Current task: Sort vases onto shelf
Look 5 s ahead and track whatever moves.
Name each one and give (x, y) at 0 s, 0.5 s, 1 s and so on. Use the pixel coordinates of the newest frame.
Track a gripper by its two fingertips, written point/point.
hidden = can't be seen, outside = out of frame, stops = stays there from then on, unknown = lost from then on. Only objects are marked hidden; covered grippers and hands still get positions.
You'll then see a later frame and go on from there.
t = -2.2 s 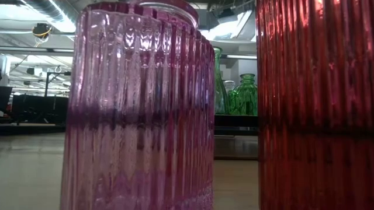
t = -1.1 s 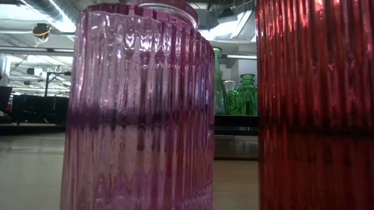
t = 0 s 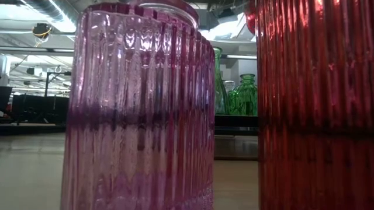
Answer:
red pear-shaped vase: (268, 6) hidden (275, 71) (273, 76) (270, 77) (266, 78) (265, 78) (264, 78) (262, 78) stops

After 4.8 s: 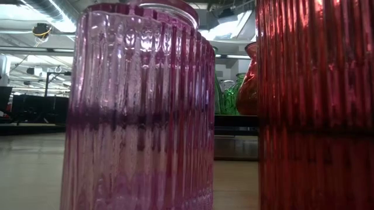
red pear-shaped vase: (261, 79) (261, 79) (261, 79) (261, 79) (254, 79) (248, 78) (246, 78) (238, 77) (233, 76) (233, 76) (227, 76)

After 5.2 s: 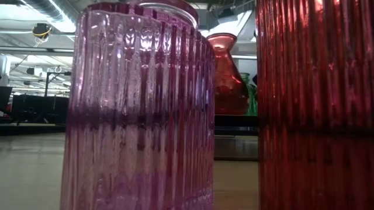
left gripper: outside outside outside outside outside (135, 74)/(146, 71) (143, 75)/(155, 72) (93, 77)/(102, 73) outside outside outside
right gripper: (253, 79)/(256, 96) (250, 97)/(255, 99) outside outside outside outside outside outside outside outside outside

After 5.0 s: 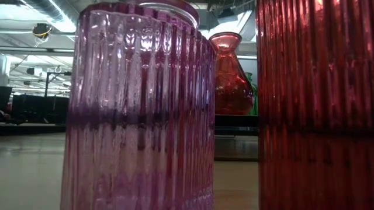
tall red ribbed vase: (323, 99) (323, 99) (325, 99) (321, 98) (334, 97) hidden hidden (320, 66) (287, 57) (283, 62) (271, 67)
right gripper: outside outside outside outside outside outside outside (310, 22)/(331, 25) (276, 11)/(297, 17) (270, 13)/(293, 21) (259, 14)/(282, 25)

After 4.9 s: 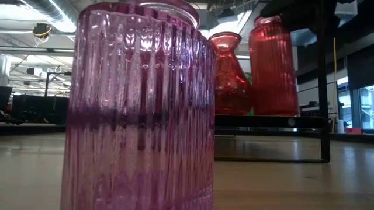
tall red ribbed vase: (273, 67) (265, 67) (266, 66) (268, 66) stops
red pear-shaped vase: (227, 75) (218, 75) stops
right gripper: (261, 14)/(284, 25) (252, 15)/(276, 26) (255, 15)/(280, 26) (253, 13)/(280, 25) (254, 14)/(282, 25) outside outside outside outside outside outside

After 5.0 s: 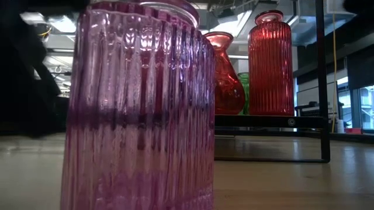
pink ribbed glass vase: (139, 112) (348, 120) (355, 125) (362, 125) (369, 125) (372, 125) (372, 125) hidden hidden hidden hidden
left gripper: outside (316, 41)/(328, 25) (365, 71)/(373, 61) (363, 80)/(373, 71) (360, 90)/(373, 81) outside outside outside outside outside outside

